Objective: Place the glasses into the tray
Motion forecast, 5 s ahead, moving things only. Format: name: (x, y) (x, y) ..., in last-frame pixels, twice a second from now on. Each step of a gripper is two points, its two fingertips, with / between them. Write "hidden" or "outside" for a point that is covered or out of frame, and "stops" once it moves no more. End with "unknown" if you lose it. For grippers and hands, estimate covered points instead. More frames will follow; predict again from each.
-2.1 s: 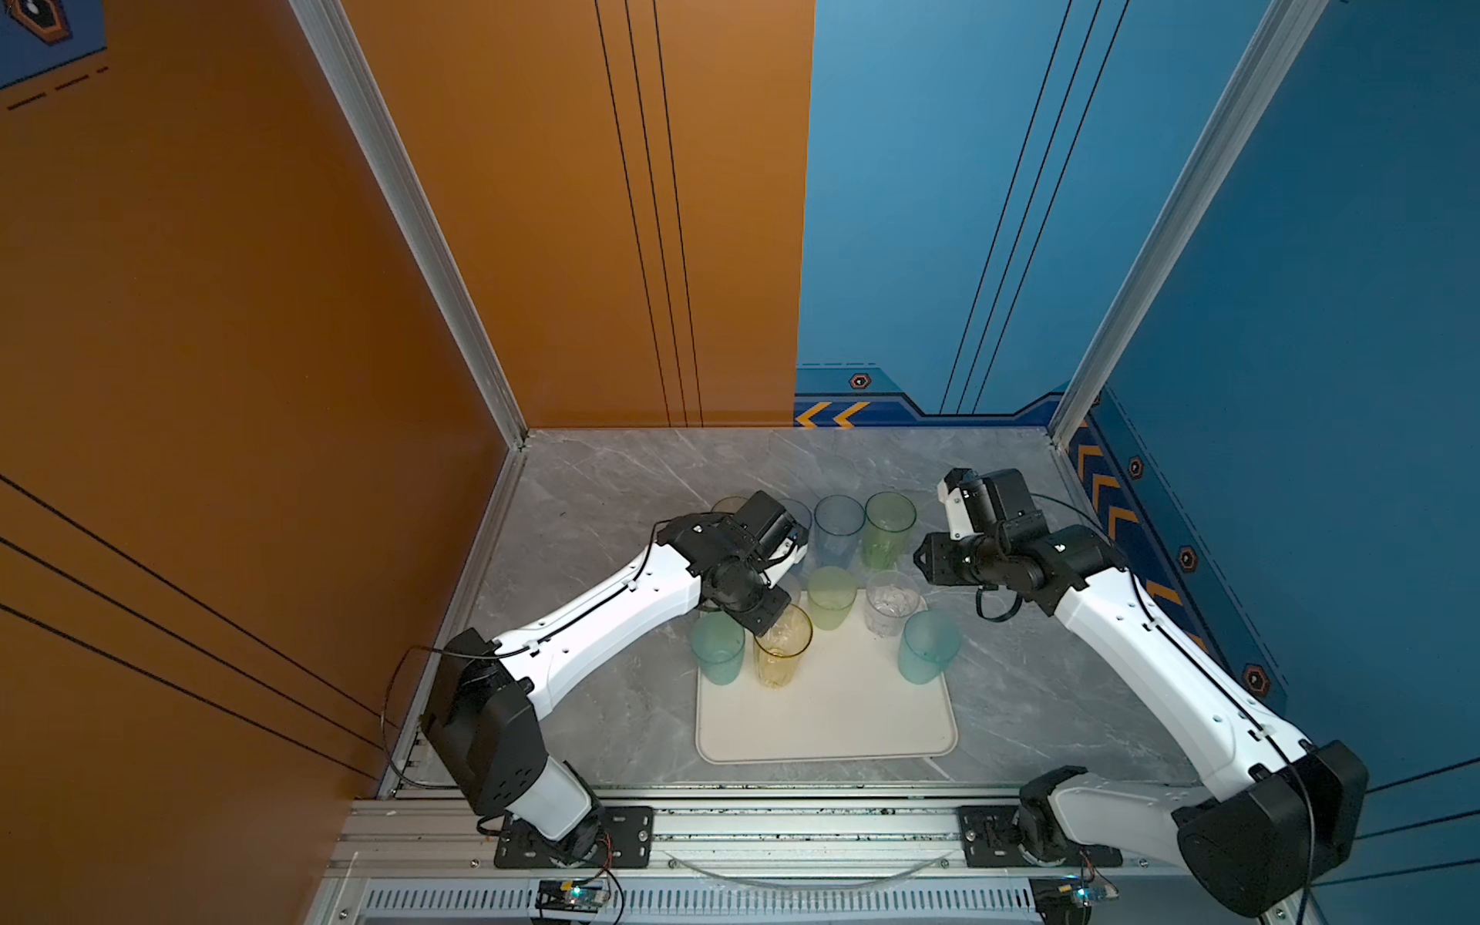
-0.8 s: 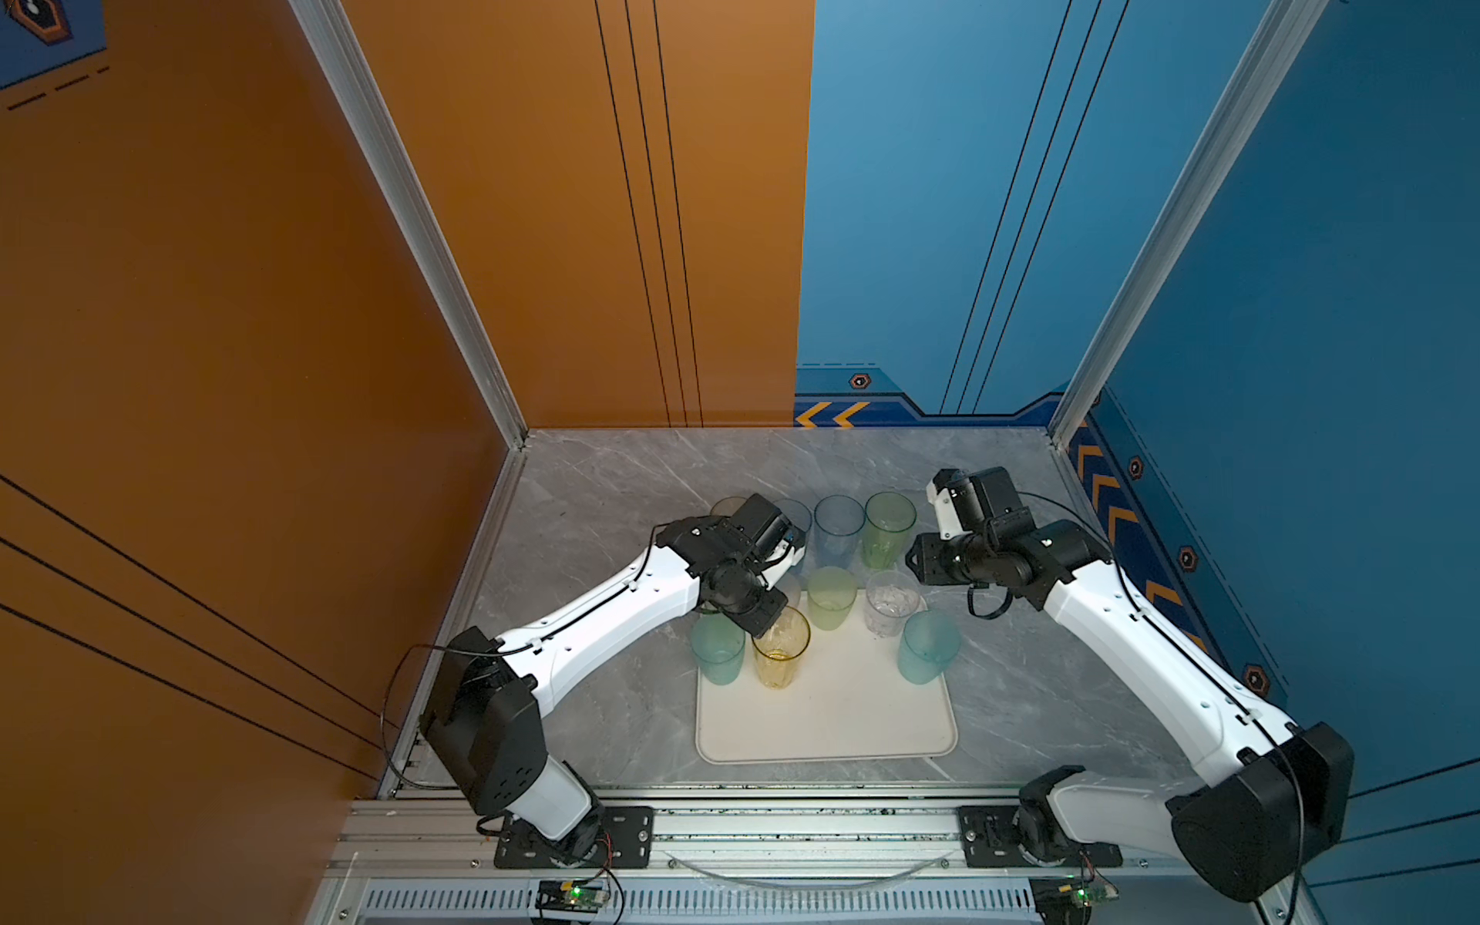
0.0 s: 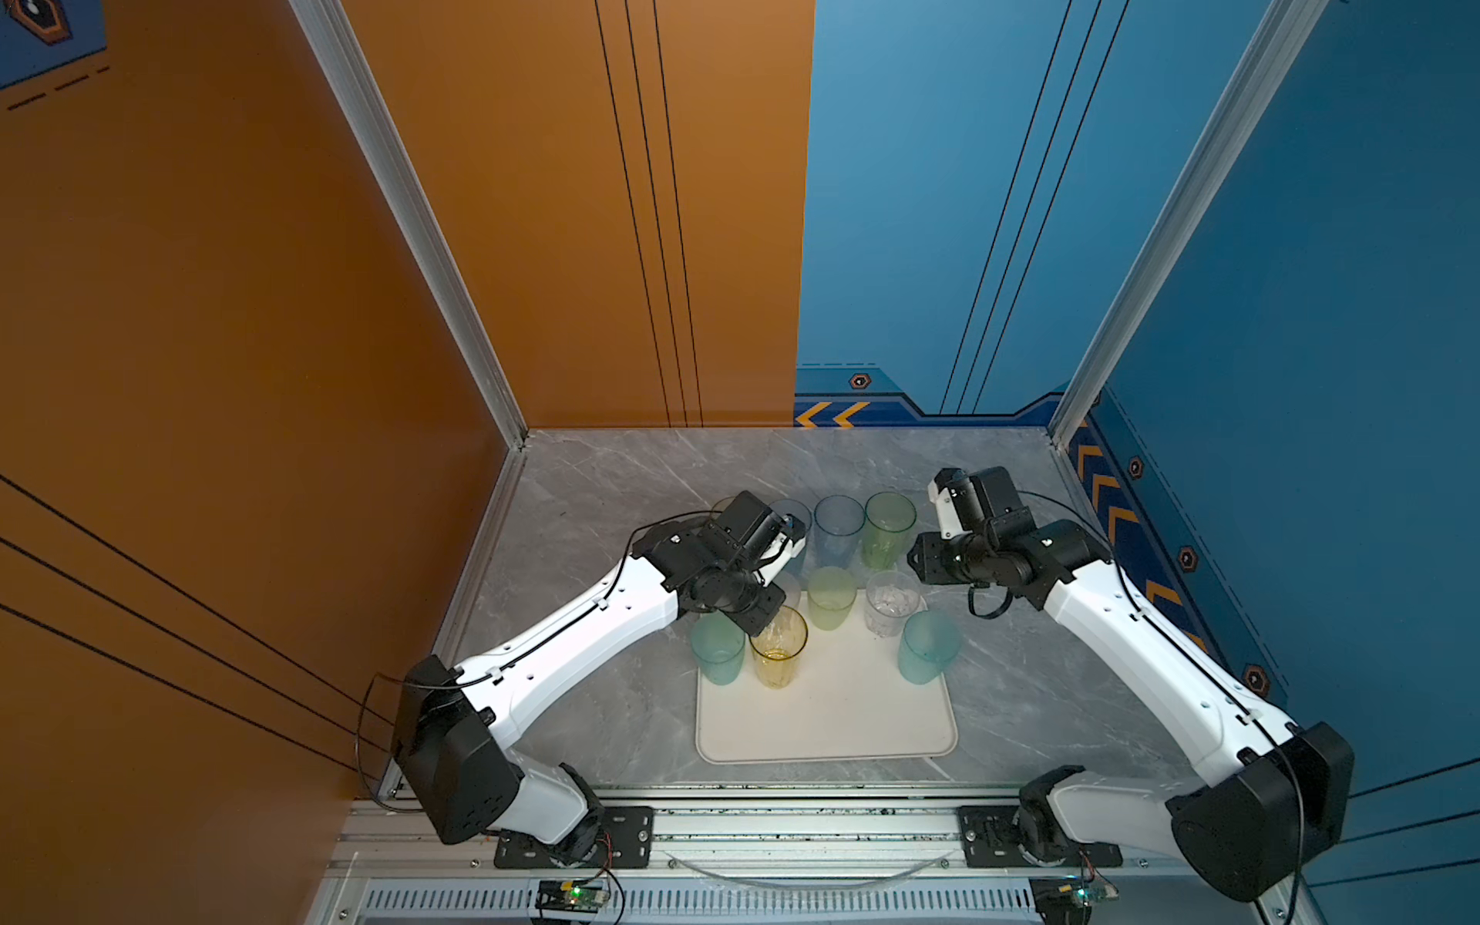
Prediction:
tall green glass: (886, 530) (886, 530) (886, 530) (886, 530) (886, 530) (886, 530) (886, 530) (887, 529) (900, 520) (929, 499) (912, 561)
robot's left gripper: (763, 603)/(769, 608) (730, 541)/(740, 546) (666, 525)/(677, 526) (666, 526)/(678, 527) (668, 528)/(680, 528) (669, 529)/(681, 530) (669, 529)/(680, 530) (669, 533)/(680, 534) stops
robot's right gripper: (912, 558)/(935, 558) (926, 551)/(948, 552) (933, 519)/(949, 521) (922, 515)/(934, 516) (914, 510)/(926, 511) (907, 512)/(917, 512) (907, 511)/(913, 511) (913, 511)/(914, 511) (929, 504)/(930, 504) (976, 480)/(977, 480) (946, 548)/(948, 548)

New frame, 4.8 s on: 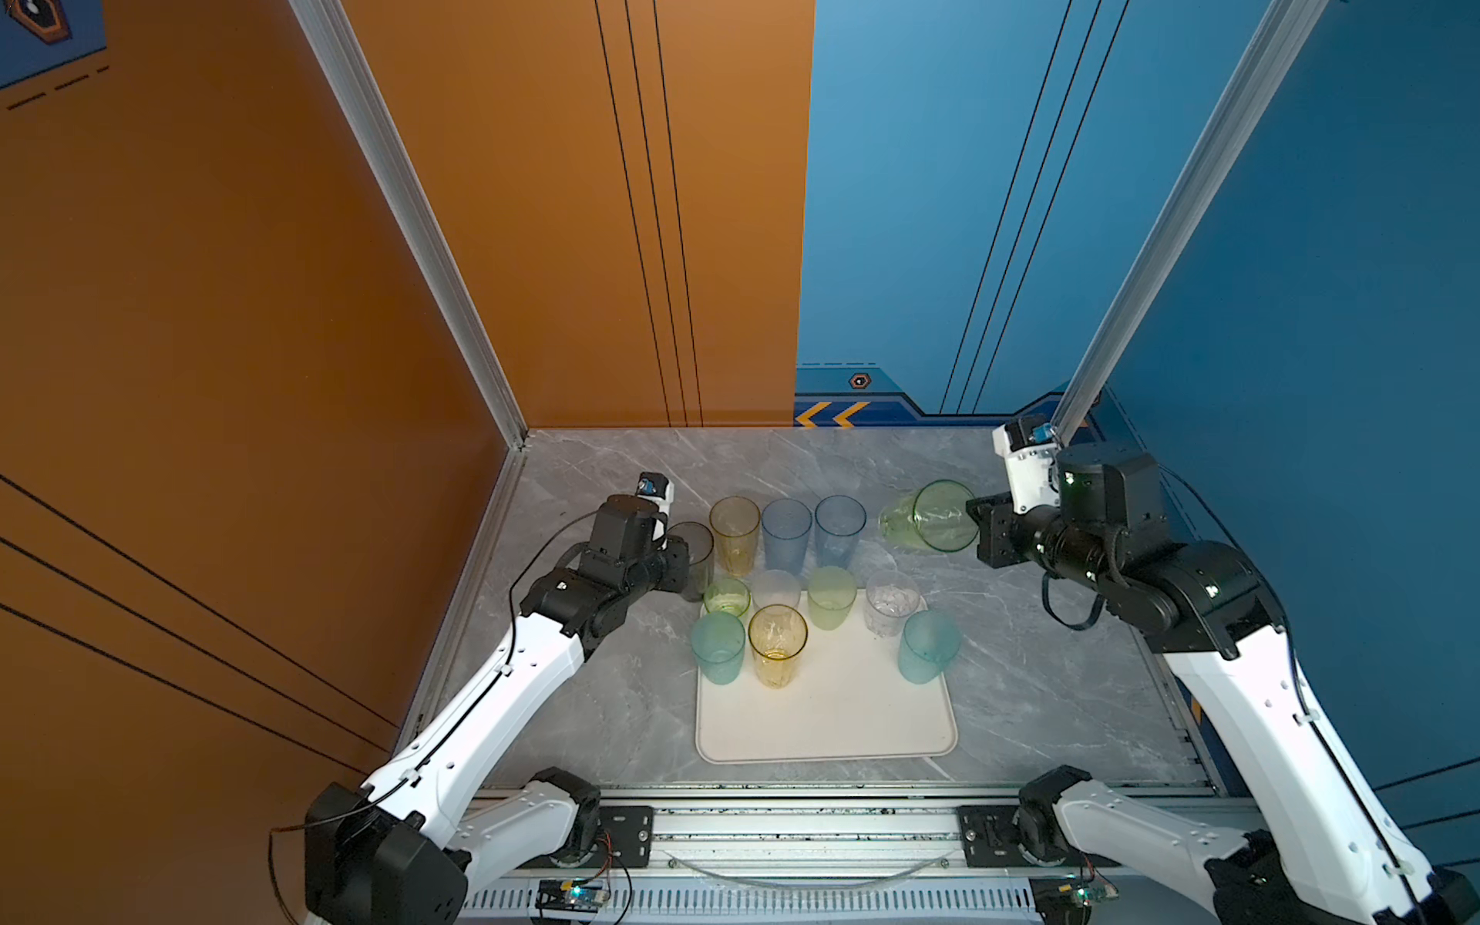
tall green glass: (932, 518) (881, 627) (868, 637) stops
robot's left gripper: (671, 545)/(683, 546) (670, 541)/(682, 542) (672, 538)/(683, 540) (672, 540)/(683, 541) (673, 541)/(684, 543) (671, 541)/(683, 543) (671, 543)/(682, 545) (670, 544)/(682, 546) (663, 545)/(675, 547) (637, 549)/(648, 549) (650, 543)/(661, 543)
robot's right gripper: (972, 506)/(974, 505) (913, 605)/(914, 604) (894, 618)/(895, 617) (890, 618)/(891, 617) (886, 621)/(887, 620) (884, 620)/(885, 619) (880, 621)/(888, 618) (877, 622)/(892, 617) (888, 608)/(908, 602) (920, 576)/(942, 572) (917, 569)/(940, 566)

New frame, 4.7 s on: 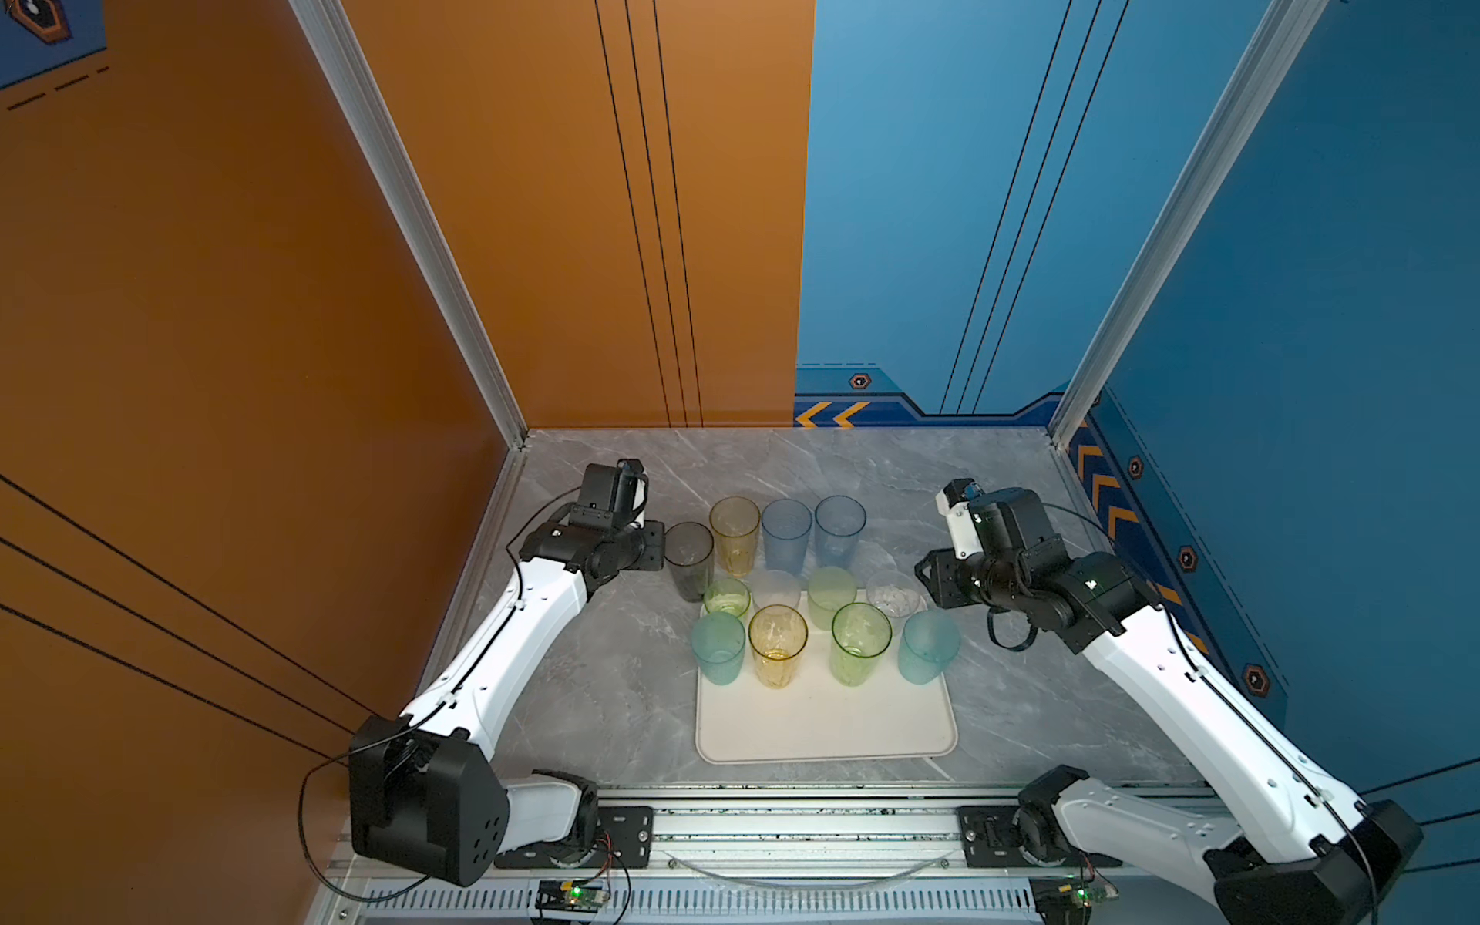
smoky gray glass: (689, 560) (689, 560) (689, 560) (689, 560) (689, 560) (682, 557) (674, 549) (678, 520) (793, 606) (831, 672) (837, 704)
robot's left gripper: (642, 542)/(654, 542) (654, 542)/(665, 542) (658, 542)/(668, 543) (661, 543)/(668, 544) (664, 544)/(666, 544) (660, 546)/(662, 546) (643, 539)/(644, 539) (650, 505)/(652, 505) (780, 571)/(782, 573) (833, 648)/(834, 650) (828, 677)/(828, 678)
robot's right gripper: (919, 570)/(942, 567) (918, 568)/(941, 566) (920, 567)/(943, 564) (919, 566)/(942, 563) (918, 566)/(941, 564) (918, 566)/(941, 564) (916, 566)/(938, 563) (938, 550)/(961, 550) (980, 518)/(1002, 524) (966, 516)/(986, 522) (945, 515)/(965, 520)

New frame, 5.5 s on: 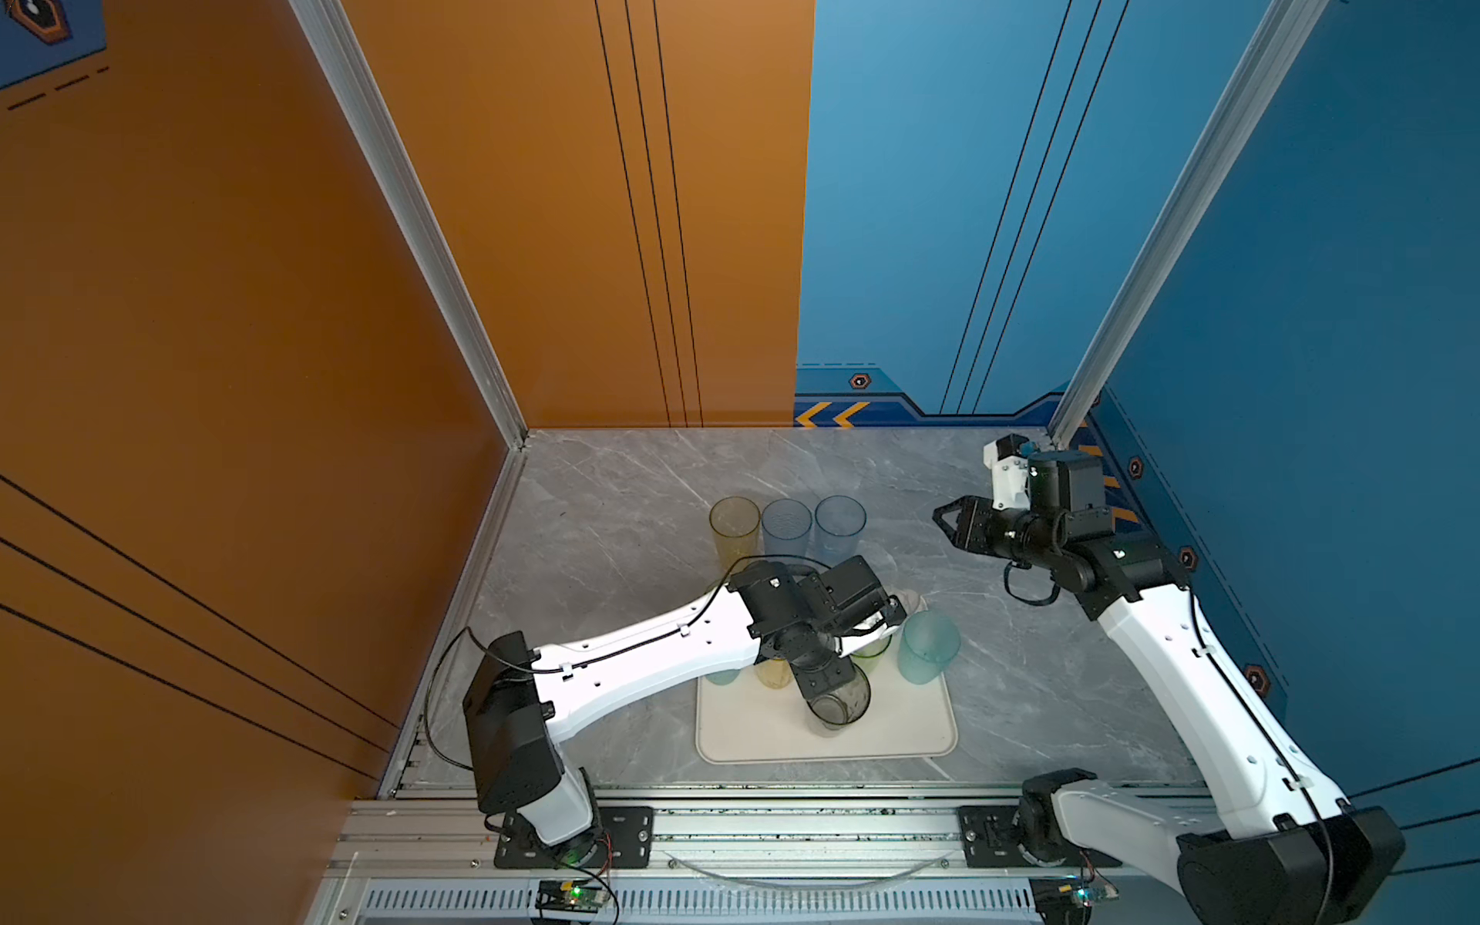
robot's left gripper: (827, 662)/(828, 664) (827, 662)/(827, 664) (826, 667)/(827, 669) (825, 669)/(826, 671) (824, 669)/(825, 672) (823, 669)/(825, 673) (821, 666)/(826, 676) (826, 641)/(831, 650) (724, 537)/(735, 541) (652, 542)/(664, 543) (651, 547)/(663, 547)
robot's right gripper: (938, 514)/(958, 519) (932, 515)/(952, 519) (931, 514)/(951, 518) (931, 514)/(951, 518) (930, 515)/(951, 518) (930, 515)/(950, 519) (926, 516)/(946, 519) (923, 517)/(943, 521) (918, 528)/(939, 530) (903, 528)/(920, 527) (876, 516)/(889, 514)

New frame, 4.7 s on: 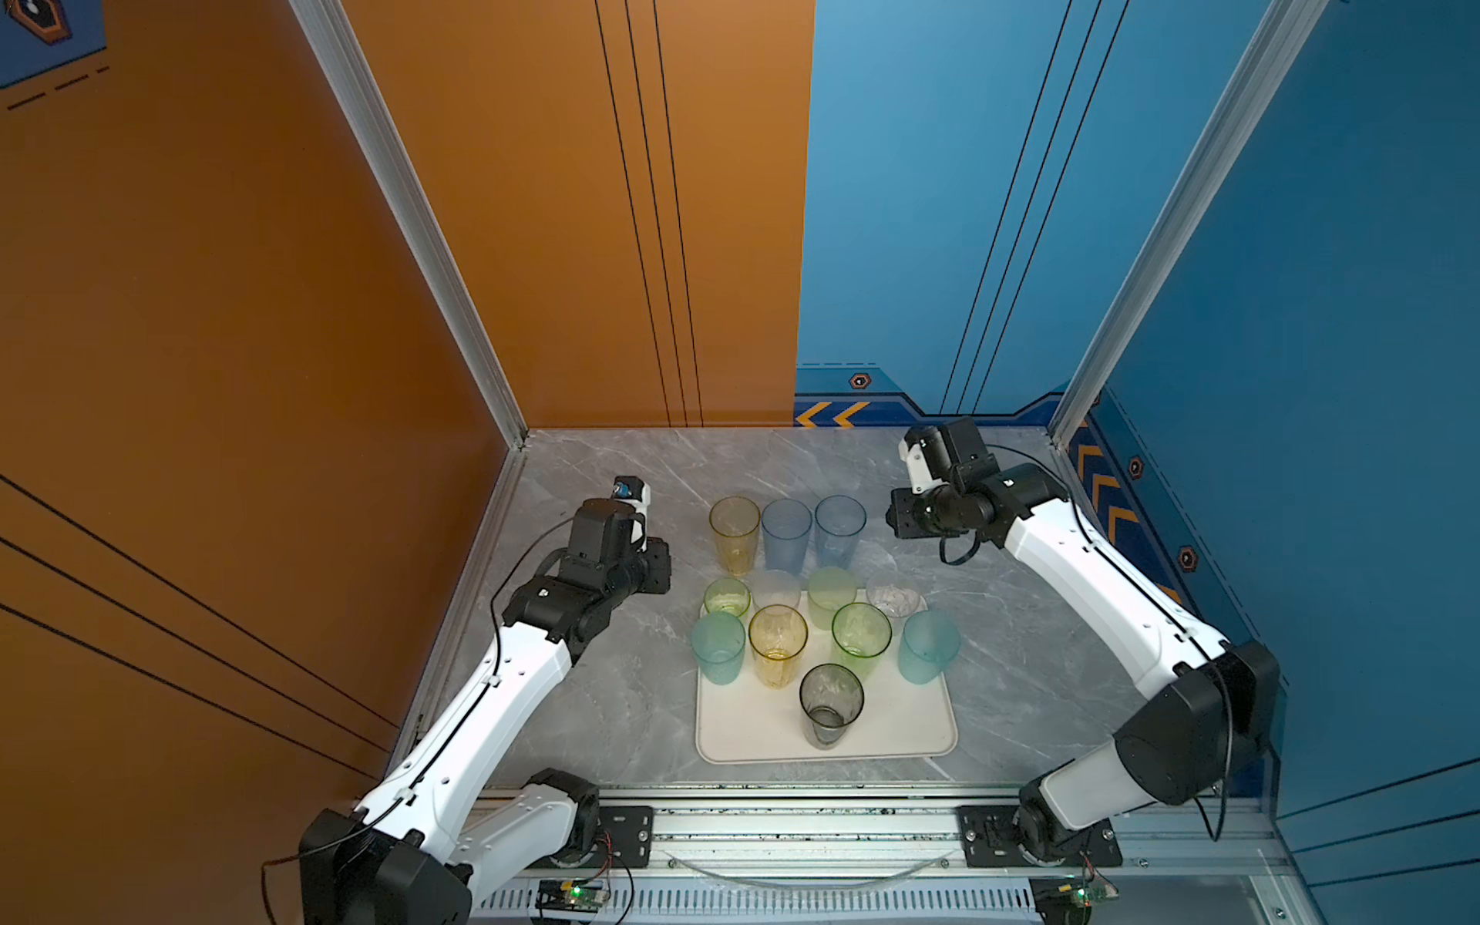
tall blue glass: (837, 532) (837, 532) (837, 532) (837, 532) (837, 531) (840, 527) (867, 507) (963, 523) (978, 630) (955, 680) (915, 685)
robot's right gripper: (891, 518)/(905, 518) (869, 514)/(881, 512) (862, 511)/(873, 509) (859, 508)/(868, 507) (860, 511)/(865, 510) (861, 516)/(863, 515) (890, 491)/(892, 490) (1005, 515)/(1007, 515) (1023, 630)/(1025, 629) (991, 677)/(992, 677) (938, 668)/(940, 667)

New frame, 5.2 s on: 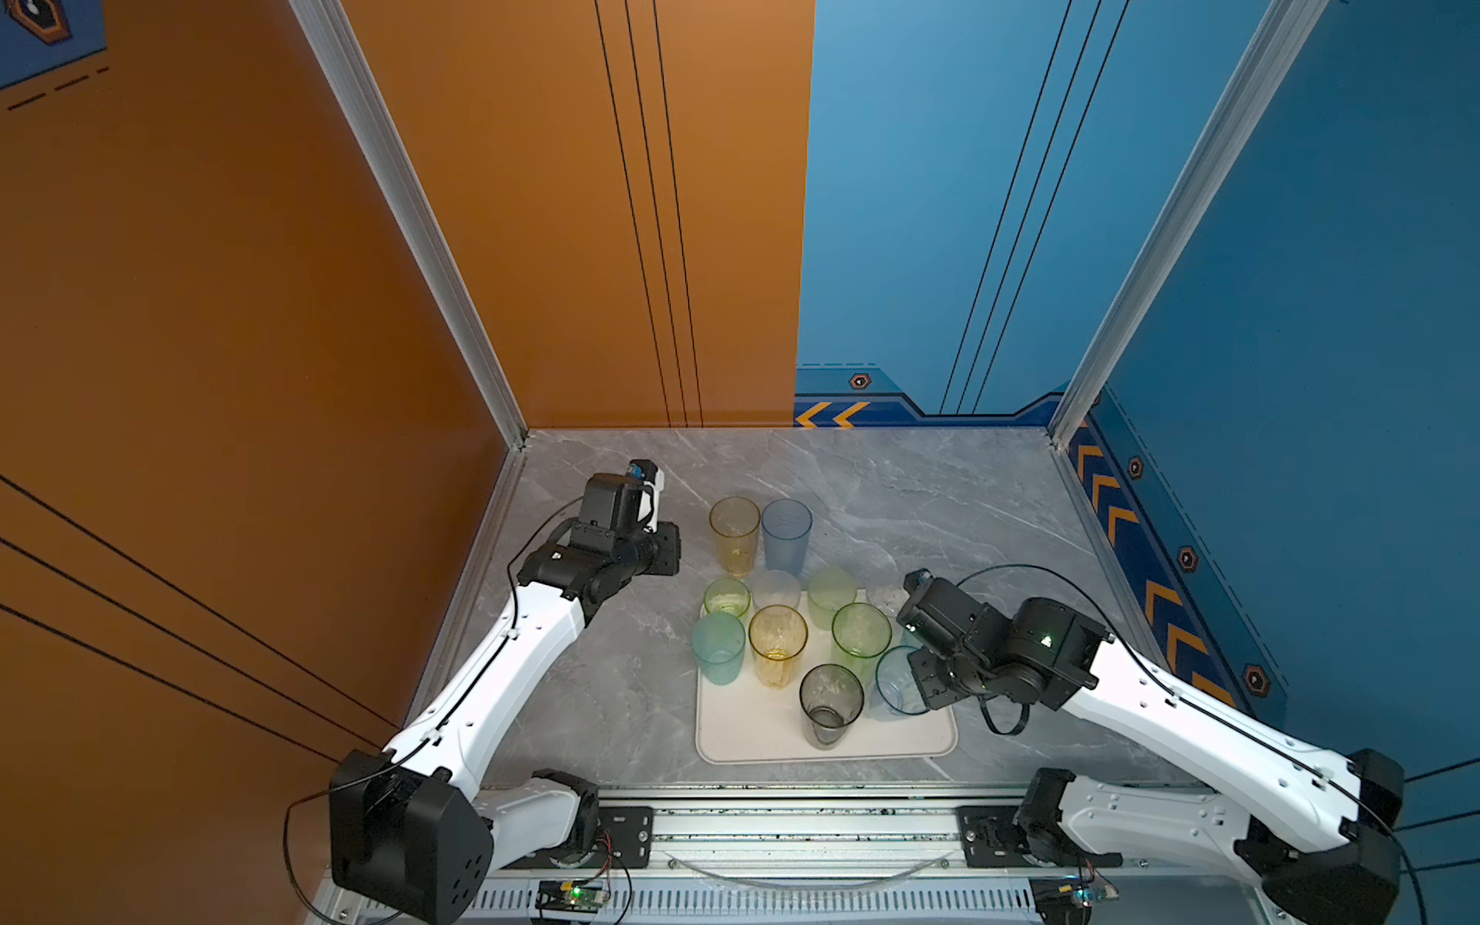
robot's left gripper: (667, 538)/(679, 539) (668, 536)/(680, 537) (669, 537)/(681, 538) (669, 539)/(681, 539) (669, 540)/(681, 541) (669, 542)/(681, 543) (671, 543)/(682, 544) (672, 544)/(684, 545) (679, 547)/(690, 548) (690, 536)/(700, 538) (705, 515)/(716, 518)
robot's right gripper: (929, 669)/(930, 668) (921, 681)/(923, 681) (921, 685)/(923, 685) (917, 684)/(919, 684) (912, 690)/(921, 686) (909, 691)/(925, 684) (910, 684)/(930, 677) (908, 679)/(929, 671) (910, 672)/(932, 665) (910, 644)/(932, 636) (917, 601)/(941, 594)

